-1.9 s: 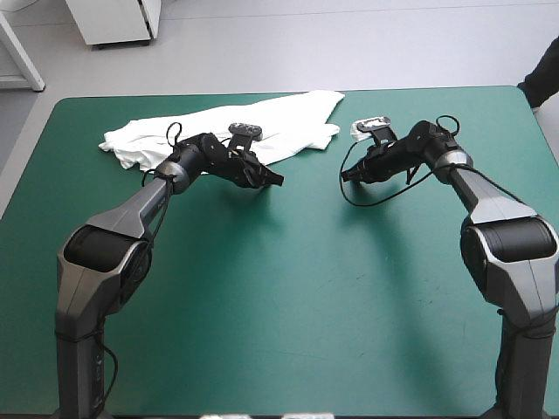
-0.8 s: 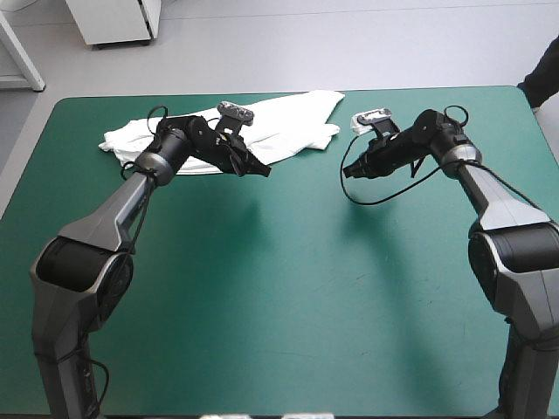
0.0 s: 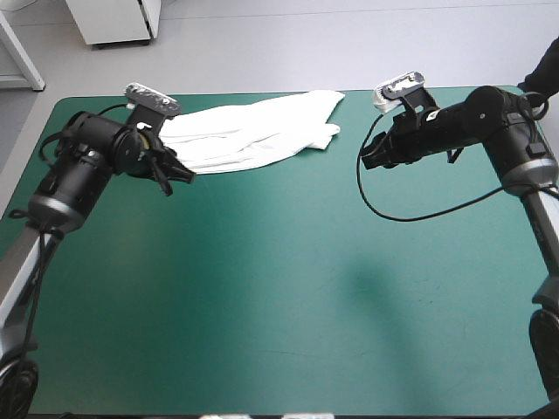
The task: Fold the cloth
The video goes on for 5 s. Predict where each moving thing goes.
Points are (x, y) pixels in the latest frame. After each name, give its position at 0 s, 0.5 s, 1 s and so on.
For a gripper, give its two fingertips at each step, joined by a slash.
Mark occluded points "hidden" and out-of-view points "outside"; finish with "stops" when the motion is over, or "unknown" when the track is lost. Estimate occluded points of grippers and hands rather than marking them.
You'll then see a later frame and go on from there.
white t-shirt: (231, 134) (231, 134) (231, 134) (231, 134) (231, 134) (231, 134) (231, 134) (231, 134) (232, 134) (233, 134) (220, 121)
left gripper: (175, 176)/(179, 169) (141, 165)/(145, 156) (107, 153)/(112, 142) (112, 156)/(116, 141) (124, 161)/(128, 143) (132, 163)/(135, 146) (133, 160)/(135, 151) (134, 159)/(135, 154) (134, 158)/(136, 153) (131, 147)/(132, 142) (79, 88)/(81, 81)
right gripper: (379, 161)/(374, 145) (379, 147)/(373, 128) (379, 133)/(371, 110) (377, 135)/(369, 111) (374, 140)/(366, 115) (367, 141)/(359, 118) (354, 138)/(347, 117) (340, 142)/(334, 123) (325, 143)/(323, 138) (329, 132)/(327, 126) (363, 48)/(361, 41)

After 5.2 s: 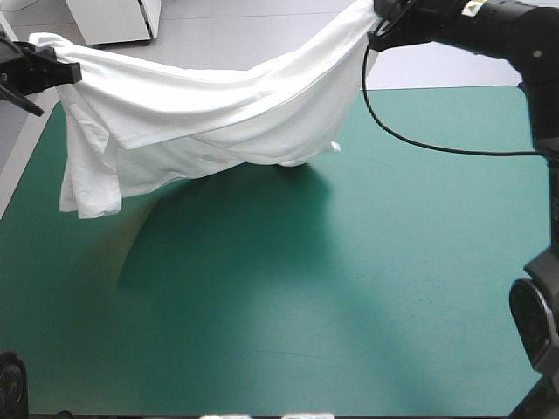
white t-shirt: (214, 115) (250, 144) (262, 212) (252, 239) (266, 244) stops
left gripper: (57, 63)/(59, 55) (4, 49)/(5, 38) (0, 105)/(0, 94) (110, 117)/(111, 110) (168, 123)/(171, 117) (194, 122)/(197, 118) (200, 127)/(207, 119) (169, 156)/(185, 140) (134, 206)/(153, 192) (138, 251)/(157, 243) (141, 272)/(160, 268)
right gripper: (377, 12)/(376, 4) outside (510, 19)/(508, 9) (436, 89)/(434, 81) (398, 104)/(396, 99) (383, 118)/(380, 113) (387, 137)/(382, 127) (402, 161)/(391, 138) (404, 190)/(391, 162) (414, 220)/(400, 190) (418, 232)/(404, 202)

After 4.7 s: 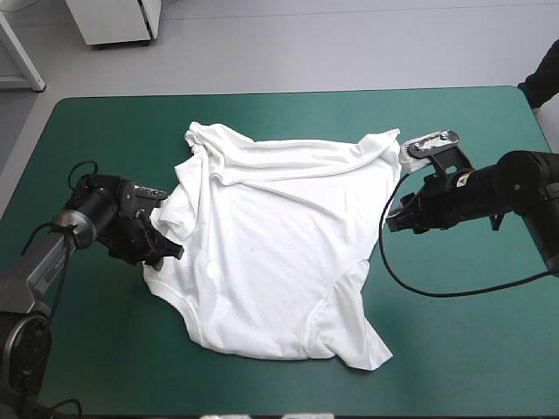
white t-shirt: (267, 240) (267, 240) (268, 240) (269, 240) (269, 240) (269, 240) (256, 213) (247, 197) (254, 223) (258, 236) (268, 237)
left gripper: (141, 270)/(160, 265) (141, 273)/(160, 270) (149, 272)/(159, 270) (154, 271)/(159, 270) (154, 271)/(159, 270) (154, 271)/(159, 271) (136, 217)/(141, 213) (121, 167)/(124, 160) outside (107, 57)/(111, 48) (144, 75)/(147, 69)
right gripper: (418, 232)/(404, 202) (418, 234)/(403, 203) (407, 263)/(390, 233) (382, 296)/(363, 269) (368, 314)/(350, 291) (356, 326)/(346, 314) (353, 248)/(349, 243) (378, 154)/(375, 147) (457, 85)/(454, 75) (436, 81)/(433, 73) (387, 110)/(384, 105)

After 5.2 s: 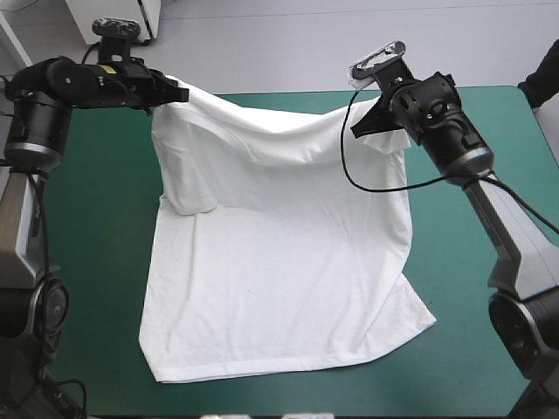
white t-shirt: (275, 238) (278, 250) stops
left gripper: (171, 89)/(174, 84) (193, 120)/(196, 115) (202, 136)/(208, 127) (180, 155)/(192, 133) (148, 228)/(161, 202) (140, 336)/(153, 309) (142, 352)/(155, 327) (139, 348)/(157, 342) (145, 342)/(154, 339) (157, 335)/(163, 332) (161, 326)/(166, 323)
right gripper: (383, 114)/(380, 110) (378, 139)/(374, 134) (380, 150)/(374, 138) (400, 160)/(390, 135) (413, 218)/(399, 190) (406, 274)/(388, 243) (413, 276)/(395, 245) (417, 278)/(399, 248) (421, 305)/(403, 277) (417, 316)/(403, 295) (413, 313)/(408, 308)

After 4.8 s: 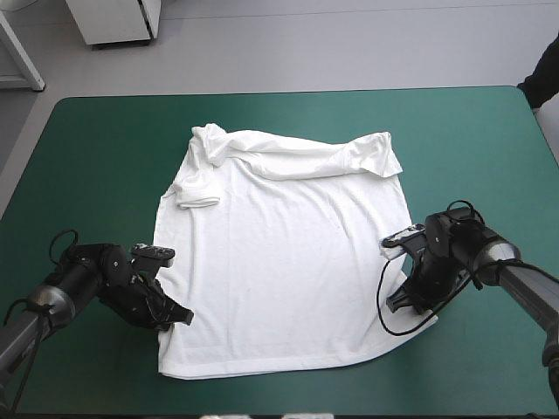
white t-shirt: (280, 253) (279, 251) (268, 204) (258, 184) (262, 157) (282, 87) (284, 40) (292, 82) (299, 117) (295, 149) (301, 214)
left gripper: (161, 330)/(166, 327) (162, 319)/(167, 315) (147, 221)/(152, 214) outside outside outside outside (176, 28)/(178, 22) (189, 101)/(192, 96) (174, 170)/(178, 167) (162, 284)/(168, 281)
right gripper: (420, 312)/(415, 306) (401, 315)/(397, 312) (392, 202)/(389, 196) outside outside outside outside (415, 29)/(412, 24) (409, 106)/(406, 102) (415, 160)/(411, 158) (447, 272)/(443, 269)

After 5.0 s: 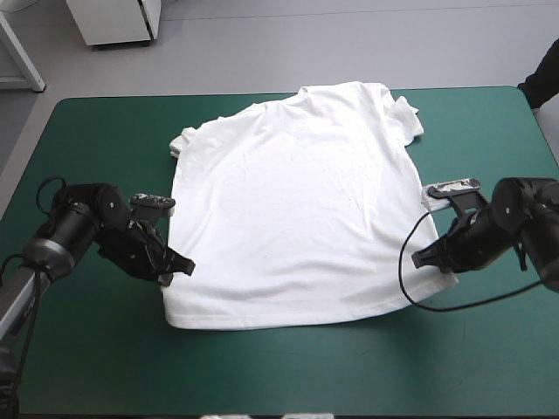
white t-shirt: (301, 214) (305, 228) (305, 229) (305, 230) (305, 230) (305, 230) (305, 230) (305, 230) (305, 230) (305, 230) (299, 225)
left gripper: (162, 284)/(168, 281) (151, 332)/(157, 329) (148, 277)/(159, 257) (157, 231)/(169, 203) (174, 205)/(183, 183) (174, 200)/(187, 190) (173, 206)/(190, 209) (178, 207)/(190, 209) (183, 208)/(190, 209) (184, 209)/(190, 209) (169, 175)/(174, 173)
right gripper: (447, 271)/(443, 269) (453, 322)/(448, 319) (456, 287)/(446, 267) (449, 239)/(437, 210) (432, 192)/(421, 167) (427, 185)/(413, 173) (426, 188)/(409, 191) (424, 191)/(406, 195) (423, 195)/(402, 200) (413, 196)/(402, 199) (420, 173)/(416, 172)

